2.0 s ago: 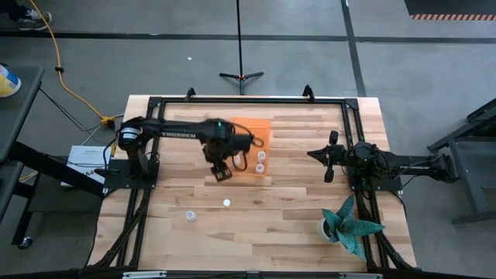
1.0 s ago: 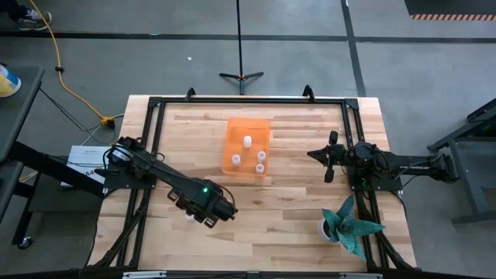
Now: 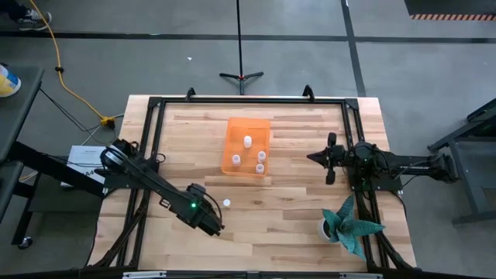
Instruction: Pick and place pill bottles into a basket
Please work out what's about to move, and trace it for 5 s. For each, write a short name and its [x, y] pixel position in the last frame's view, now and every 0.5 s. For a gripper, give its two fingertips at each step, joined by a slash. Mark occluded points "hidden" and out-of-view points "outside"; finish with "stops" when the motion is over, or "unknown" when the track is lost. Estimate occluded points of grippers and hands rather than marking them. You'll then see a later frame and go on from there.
robot's left gripper: [181, 206]/[192, 212] [185, 212]/[195, 217] [186, 213]/[196, 218] [187, 213]/[196, 219] [201, 201]/[208, 207] [226, 166]/[228, 175] [231, 143]/[233, 151] [228, 131]/[231, 138] [231, 137]/[232, 144] stops

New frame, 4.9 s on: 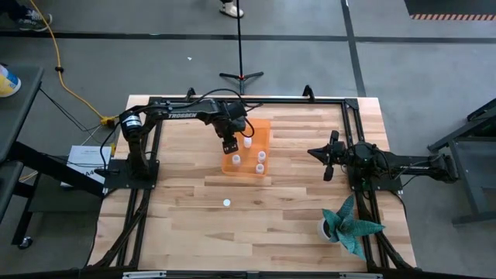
robot's left gripper: [231, 137]/[233, 146] [233, 125]/[235, 136] [247, 157]/[243, 168] [243, 183]/[241, 195] [231, 188]/[234, 205] [226, 189]/[229, 206] [227, 192]/[230, 209] [226, 195]/[229, 209] [227, 196]/[229, 207] [234, 196]/[235, 205] [248, 168]/[249, 176]

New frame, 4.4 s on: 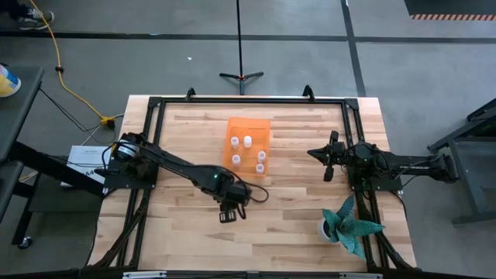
robot's left gripper: [231, 197]/[232, 206] [246, 175]/[247, 183] [248, 150]/[250, 157] [247, 154]/[249, 161] [249, 152]/[251, 161] [272, 149]/[272, 159] [264, 155]/[264, 159] [214, 151]/[214, 154] [194, 154]/[194, 156] [194, 157]/[194, 159] [194, 163]/[193, 167]

